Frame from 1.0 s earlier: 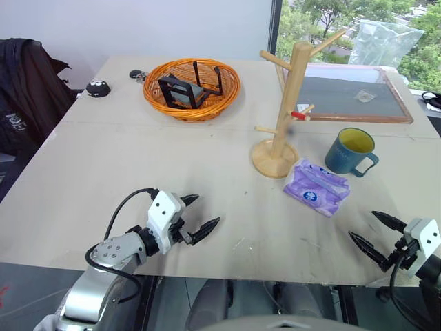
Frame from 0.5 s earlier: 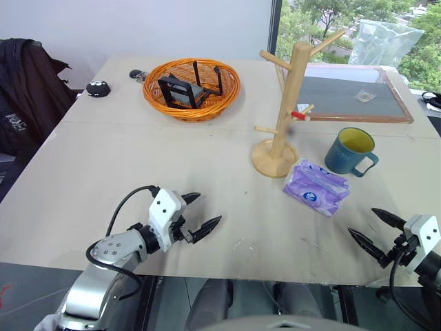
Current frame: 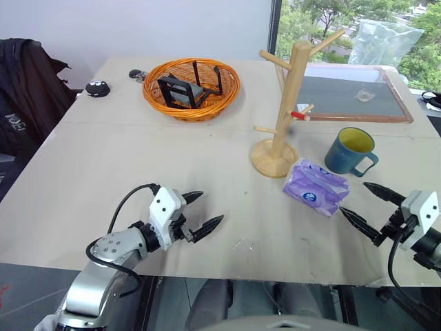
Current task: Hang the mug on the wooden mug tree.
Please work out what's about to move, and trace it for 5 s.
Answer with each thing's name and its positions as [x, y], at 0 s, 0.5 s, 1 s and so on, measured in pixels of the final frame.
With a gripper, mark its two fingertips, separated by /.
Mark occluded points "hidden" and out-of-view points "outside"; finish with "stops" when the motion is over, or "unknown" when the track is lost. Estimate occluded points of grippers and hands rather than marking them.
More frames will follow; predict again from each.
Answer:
purple tissue pack: [316, 187] [315, 188] [333, 199] [368, 204] [403, 209] [431, 214] stops
teal mug with yellow interior: [351, 151] [351, 151] [351, 151] [351, 151] [351, 151] [351, 151] [350, 149] [351, 154] [351, 141] [327, 141] [309, 141]
left gripper: [204, 192]/[224, 215] [230, 186]/[243, 222] [240, 186]/[252, 225] [256, 178]/[268, 216] [272, 169]/[284, 207] [285, 161]/[298, 197] [273, 148]/[291, 180] [272, 148]/[290, 179] [259, 132]/[283, 159] [245, 130]/[273, 153] [241, 133]/[268, 158]
right gripper: [362, 183]/[339, 206] [319, 183]/[303, 204] [338, 195]/[325, 205] [354, 188]/[334, 195] [371, 180]/[343, 185] [380, 171]/[354, 172] [372, 164]/[357, 165] [376, 157]/[367, 160] [376, 126]/[375, 133] [344, 114]/[344, 122] [323, 115]/[323, 124]

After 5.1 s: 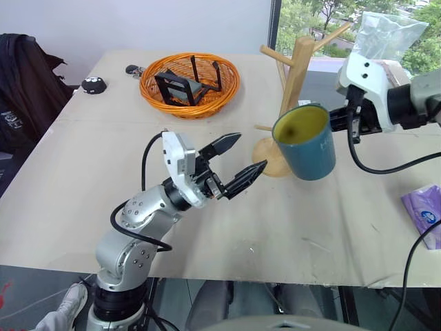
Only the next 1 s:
teal mug with yellow interior: [306, 141] [295, 139] [295, 139]
left gripper: [241, 134]/[267, 160] [240, 138]/[265, 165] [223, 161]/[246, 183]
right gripper: [320, 116]/[320, 124] [317, 101]/[304, 132] [338, 158]/[326, 183]

